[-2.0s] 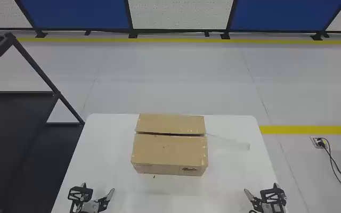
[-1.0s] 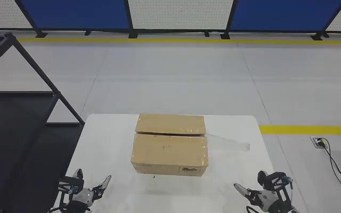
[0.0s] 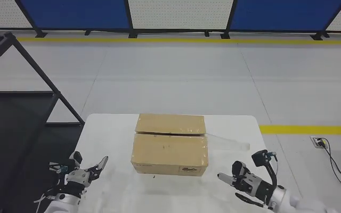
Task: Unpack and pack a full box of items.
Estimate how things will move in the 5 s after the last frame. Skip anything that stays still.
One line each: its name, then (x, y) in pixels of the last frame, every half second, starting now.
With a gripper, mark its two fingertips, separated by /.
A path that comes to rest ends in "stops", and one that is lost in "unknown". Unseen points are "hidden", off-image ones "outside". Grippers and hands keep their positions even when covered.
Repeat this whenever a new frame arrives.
brown cardboard box: (169, 144) (169, 144) (169, 144) (169, 144) (169, 144) (169, 144) (169, 144) (169, 145) (169, 149) (169, 153) (169, 155)
robot's left gripper: (75, 153)/(109, 158) (77, 150)/(109, 157) (89, 141)/(116, 147) (92, 141)/(118, 146) (100, 139)/(122, 145) (104, 141)/(124, 145) (109, 140)/(123, 141) stops
robot's right gripper: (218, 176)/(234, 165) (218, 167)/(231, 161) (206, 151)/(214, 148) (204, 144)/(213, 143) (208, 144)/(214, 142) (208, 142)/(214, 143) (205, 139)/(207, 140) (213, 146)/(205, 144) (214, 176)/(203, 161) (203, 203)/(201, 178) (197, 202)/(200, 181)

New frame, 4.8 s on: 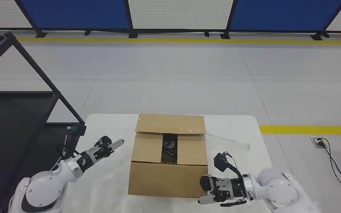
robot's left gripper: (109, 140)/(123, 141) (109, 140)/(123, 141) (109, 140)/(123, 141) (109, 140)/(123, 141) (109, 140)/(123, 141) (109, 140)/(123, 141) (110, 136)/(123, 136) stops
robot's right gripper: (199, 203)/(202, 181) (196, 201)/(200, 180) outside/(196, 188) (189, 211)/(195, 188) (195, 211)/(193, 180) (203, 164)/(201, 152) (199, 134)/(202, 144) (203, 122)/(207, 138) (202, 116)/(204, 135) (202, 104)/(199, 124) (200, 93)/(196, 113)

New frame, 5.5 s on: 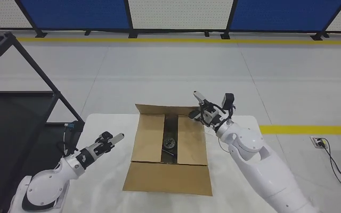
brown cardboard box: (168, 150) (168, 145) stops
robot's left gripper: (110, 136)/(123, 135) (110, 136)/(123, 135) (110, 136)/(123, 135) (110, 136)/(123, 135) (110, 136)/(123, 135) (109, 135)/(121, 133) (106, 134)/(116, 132) (106, 134)/(116, 132) (106, 134)/(116, 132) (105, 135)/(116, 132) (100, 131)/(111, 126)
robot's right gripper: (196, 90)/(191, 113) (195, 78)/(191, 102) (191, 80)/(191, 105) (191, 80)/(191, 105) (191, 80)/(191, 105) (194, 80)/(190, 105) (196, 81)/(196, 106) (188, 86)/(192, 110) (191, 77)/(189, 101) (190, 81)/(191, 106) (175, 81)/(176, 104)

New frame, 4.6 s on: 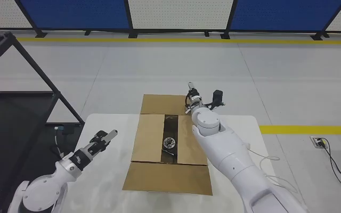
brown cardboard box: (168, 145) (168, 143) (168, 143) (168, 143) (168, 143) (168, 143) (167, 143) (162, 143) (162, 143) (163, 143) (167, 143)
robot's left gripper: (106, 135)/(116, 132) (98, 130)/(108, 125) (95, 130)/(105, 125) (94, 132)/(105, 126) (89, 132)/(99, 125) (93, 133)/(102, 125) (83, 133)/(88, 122) (79, 134)/(86, 125) (82, 133)/(82, 122) (81, 130)/(79, 119) (89, 125)/(89, 118)
robot's right gripper: (190, 81)/(190, 106) (169, 84)/(172, 106) (166, 99)/(170, 118) (157, 114)/(168, 129) (148, 126)/(166, 139) (141, 116)/(153, 130) (117, 114)/(132, 128) (106, 123)/(126, 135) (108, 126)/(128, 138) (113, 112)/(131, 125) (144, 98)/(153, 112)

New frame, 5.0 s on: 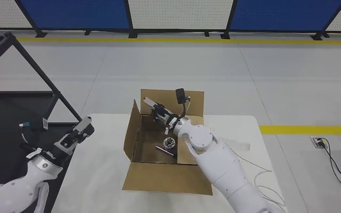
robot's left gripper: (89, 125)/(89, 118) (93, 120)/(98, 114) (71, 129)/(70, 120) (70, 132)/(69, 122) (72, 131)/(71, 119) (60, 132)/(52, 119) (60, 132)/(52, 119) (60, 132)/(52, 119) (60, 132)/(52, 119) (87, 132)/(86, 124) (109, 137)/(112, 131)
robot's right gripper: (144, 98)/(153, 112) (151, 114)/(157, 128) (111, 125)/(128, 135) (101, 128)/(122, 137) (92, 130)/(115, 138) (84, 139)/(115, 144) (92, 143)/(123, 150) (90, 137)/(119, 144) (99, 112)/(120, 125) (132, 104)/(141, 117) (162, 111)/(165, 124)

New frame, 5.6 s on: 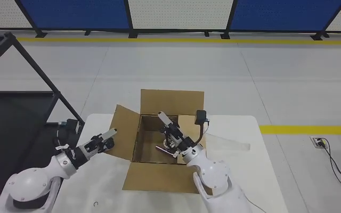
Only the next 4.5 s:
robot's left gripper: (111, 140)/(115, 130) (110, 145)/(117, 132) (118, 149)/(128, 137) (119, 148)/(128, 135) (104, 132)/(107, 120) (114, 126)/(116, 118) (138, 133)/(143, 127) (146, 135)/(154, 127) (169, 145)/(184, 137) (178, 142)/(193, 133)
robot's right gripper: (160, 113)/(163, 123) (157, 116)/(159, 124) (159, 122)/(161, 129) (157, 123)/(160, 130) (159, 124)/(161, 130) (174, 132)/(171, 135) (203, 139)/(195, 140) (204, 139)/(196, 140) (230, 148)/(216, 148) (228, 155)/(216, 153)

